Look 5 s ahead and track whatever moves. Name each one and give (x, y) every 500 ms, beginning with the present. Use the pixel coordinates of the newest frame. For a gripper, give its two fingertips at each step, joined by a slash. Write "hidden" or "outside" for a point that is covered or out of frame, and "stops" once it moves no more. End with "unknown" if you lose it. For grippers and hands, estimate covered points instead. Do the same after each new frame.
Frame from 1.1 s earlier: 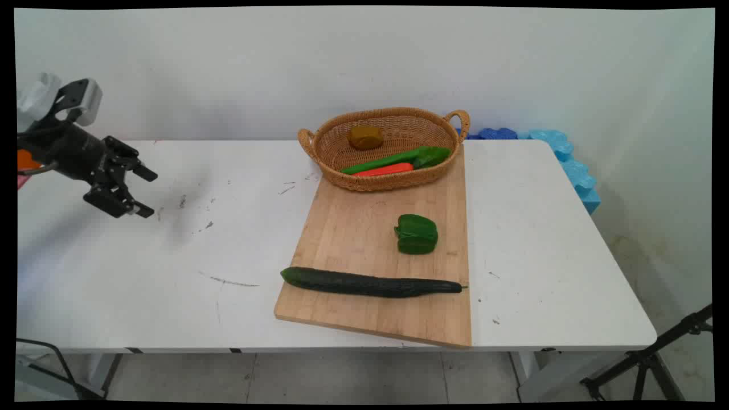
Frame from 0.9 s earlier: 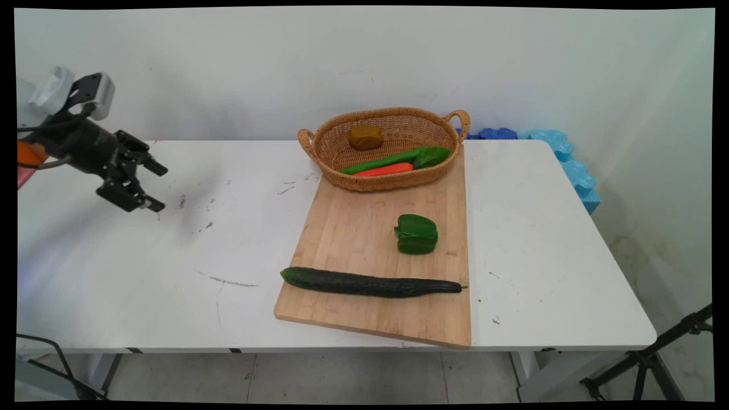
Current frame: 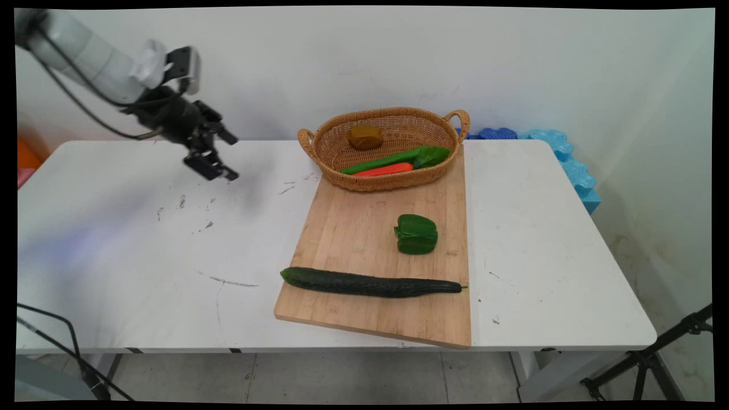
robot gripper: (236, 178)/(236, 141) (277, 160)/(276, 125) (316, 145)/(312, 111) (346, 138)/(341, 105) (358, 140)/(354, 108) (362, 144)/(359, 114) (366, 149)/(363, 122) (366, 148)/(364, 128) (368, 146)/(366, 128) (367, 135)/(366, 116) (360, 142)/(359, 122)

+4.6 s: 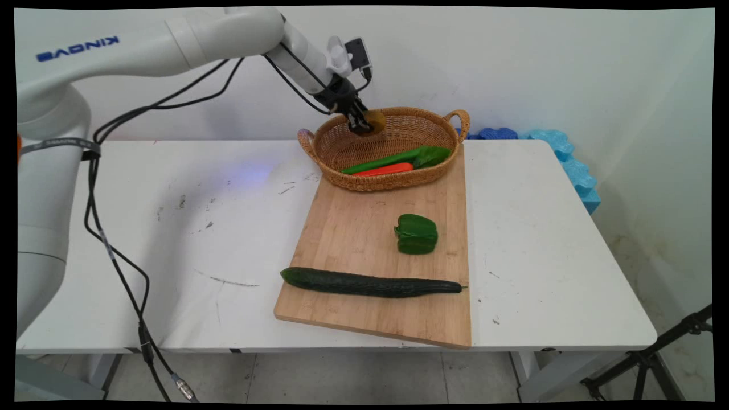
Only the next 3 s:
brown kiwi fruit: (368, 123) (360, 135) (352, 147) (344, 160) (342, 190) (346, 210) (349, 221)
robot gripper: (367, 132)/(366, 113) (358, 144)/(357, 124) (349, 156)/(348, 136) (340, 169)/(339, 149) (339, 198)/(339, 178) (342, 218)/(342, 196) (346, 230)/(346, 208)

